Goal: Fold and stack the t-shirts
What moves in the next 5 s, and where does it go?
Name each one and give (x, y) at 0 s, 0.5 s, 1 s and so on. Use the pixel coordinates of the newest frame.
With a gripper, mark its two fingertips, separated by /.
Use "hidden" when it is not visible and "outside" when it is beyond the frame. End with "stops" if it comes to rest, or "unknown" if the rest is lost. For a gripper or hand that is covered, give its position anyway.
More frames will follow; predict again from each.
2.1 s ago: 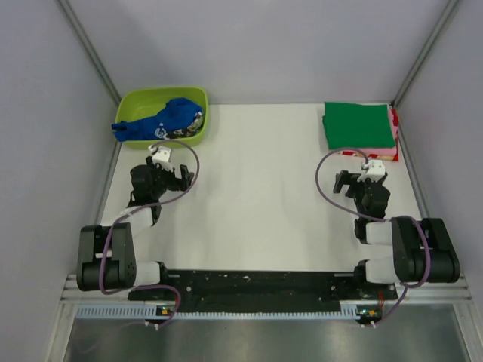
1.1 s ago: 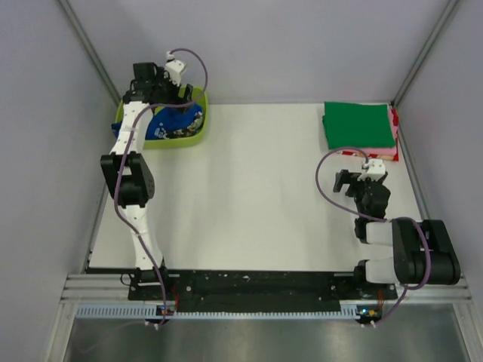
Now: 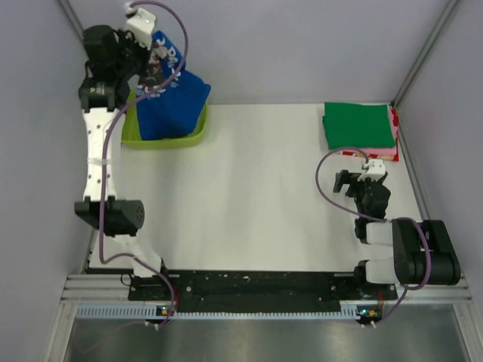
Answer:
blue t-shirt: (169, 97) (226, 133) (233, 179) (238, 207) (238, 206) (237, 206) (235, 203) (240, 194) (246, 187) (263, 174) (289, 161)
robot's left gripper: (150, 51)/(150, 51) (193, 84)/(193, 84) (213, 106)/(227, 124) (210, 182)/(209, 207) (200, 223)/(197, 247) (198, 226)/(196, 250) (215, 230)/(208, 252) (233, 267)/(220, 285) (235, 262)/(235, 262) (203, 165)/(203, 165) (95, 111)/(95, 111)
robot's right gripper: (337, 173)/(363, 174) (337, 173)/(363, 174) (337, 173)/(363, 174) (312, 156)/(333, 147) (267, 254)/(264, 230) (258, 252)/(258, 251) (275, 184)/(275, 184) (303, 162)/(303, 161) (309, 158)/(310, 158) (337, 131)/(338, 130) (435, 108)/(437, 107)

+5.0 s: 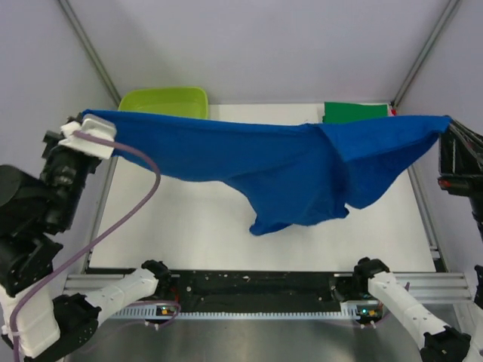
blue t-shirt: (291, 160) (251, 199) (251, 223) (250, 232) (249, 238) (248, 238) (245, 235) (240, 232) (241, 240) (241, 240) (244, 232)
robot's left gripper: (88, 112)/(88, 112) (116, 106)/(116, 106) (178, 162)/(178, 162) (172, 175)/(173, 179) (184, 191)/(188, 206) (181, 191)/(188, 202) (164, 175)/(164, 175) (158, 173)/(158, 173) (158, 185)/(158, 187) (159, 174)/(162, 186) (159, 178)/(166, 187)
robot's right gripper: (442, 111)/(443, 111) (409, 97)/(410, 96) (328, 146)/(328, 145) (319, 172)/(319, 172) (313, 195)/(314, 195) (314, 195)/(315, 195) (327, 177)/(328, 177) (316, 185)/(316, 185) (305, 235)/(306, 235) (309, 208)/(324, 213) (313, 192)/(320, 194)

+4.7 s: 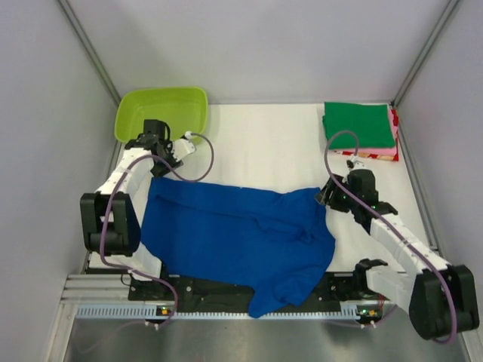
blue t-shirt: (241, 239) (247, 226) (251, 216) stops
robot's left gripper: (155, 163)/(161, 174) (156, 180)/(164, 188) (155, 177)/(163, 185) (178, 157)/(187, 171) (266, 198)/(263, 214) (277, 201)/(274, 214) (275, 205)/(275, 205) (266, 206)/(265, 209) (248, 197)/(245, 211) (166, 242)/(168, 257) (164, 247)/(165, 262)
robot's right gripper: (316, 196)/(328, 200) (320, 188)/(320, 188) (322, 154)/(329, 157) (315, 174)/(324, 175) (306, 204)/(307, 204) (308, 205)/(314, 206) (309, 196)/(316, 199) (318, 190)/(323, 192) (308, 180)/(319, 176) (289, 272)/(283, 254) (301, 284)/(293, 271)

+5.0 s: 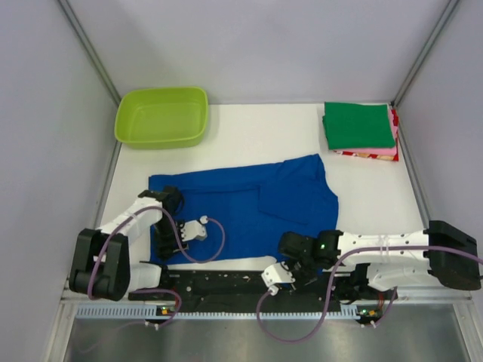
blue t-shirt: (251, 216) (247, 202) (246, 194) (246, 193) (246, 193) (246, 193) (246, 192) (246, 189) (245, 188) (244, 188) (233, 192)
robot's left gripper: (164, 248)/(165, 260) (169, 230)/(169, 230) (168, 213)/(168, 213) (148, 178)/(154, 184) (163, 199)/(170, 208) (166, 207)/(166, 207) (161, 195)/(161, 195) (157, 188)/(157, 188) (145, 172)/(151, 178) (160, 197)/(163, 201) (136, 207)/(141, 212)
robot's right gripper: (299, 281)/(294, 273) (295, 233)/(295, 232) (301, 191)/(301, 191) (300, 184)/(301, 182) (299, 180)/(314, 170) (311, 189)/(316, 187) (317, 189)/(318, 189) (317, 183)/(317, 182) (327, 176)/(338, 175) (320, 197)/(320, 197) (322, 200)/(322, 201)

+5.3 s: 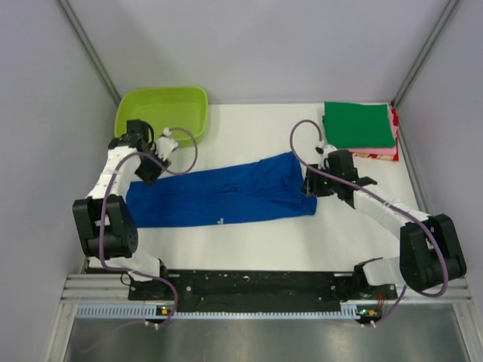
blue t-shirt: (226, 195) (226, 195) (226, 195) (226, 195) (226, 195) (225, 194) (225, 193) (225, 193) (224, 186) (224, 179) (228, 179)
robot's left gripper: (144, 175)/(154, 184) (252, 162)/(257, 170) (265, 175)/(269, 178) (261, 176)/(261, 176) (255, 171)/(255, 171) (251, 172)/(251, 172) (246, 167)/(247, 169) (232, 162)/(235, 165) (168, 173)/(171, 175) (154, 196)/(157, 199) (166, 208)/(169, 211)
robot's right gripper: (302, 190)/(312, 189) (282, 184)/(290, 182) (286, 183)/(286, 183) (290, 174)/(291, 174) (291, 169)/(292, 169) (288, 166)/(289, 165) (284, 159)/(291, 159) (304, 163)/(306, 163) (306, 194)/(306, 194) (298, 140)/(302, 141) (287, 148)/(293, 150)

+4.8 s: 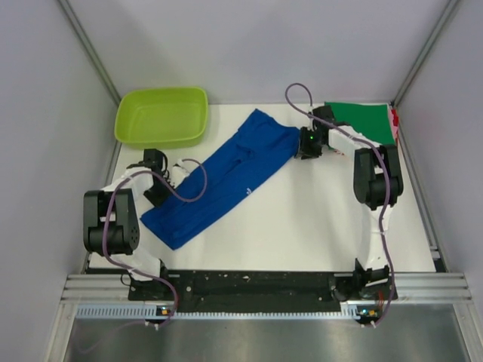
blue t-shirt: (223, 178) (236, 183) (247, 188) (248, 189) (248, 190) (248, 192) (249, 172) (250, 166) (250, 163) stops
robot's left gripper: (157, 204)/(160, 207) (212, 233)/(212, 239) (210, 237)/(208, 250) (220, 255)/(211, 271) (214, 264)/(211, 267) (215, 259)/(215, 259) (222, 193)/(222, 193) (221, 167)/(221, 167) (222, 161)/(223, 162) (220, 149)/(223, 154) (227, 198)/(227, 209)
robot's right gripper: (294, 158)/(300, 159) (282, 127)/(289, 129) (270, 197)/(276, 184) (266, 266)/(260, 252) (261, 268)/(260, 266) (269, 261)/(269, 261) (273, 197)/(273, 196) (273, 166)/(273, 166) (275, 164)/(276, 164) (285, 162)/(291, 150) (278, 212)/(275, 195)

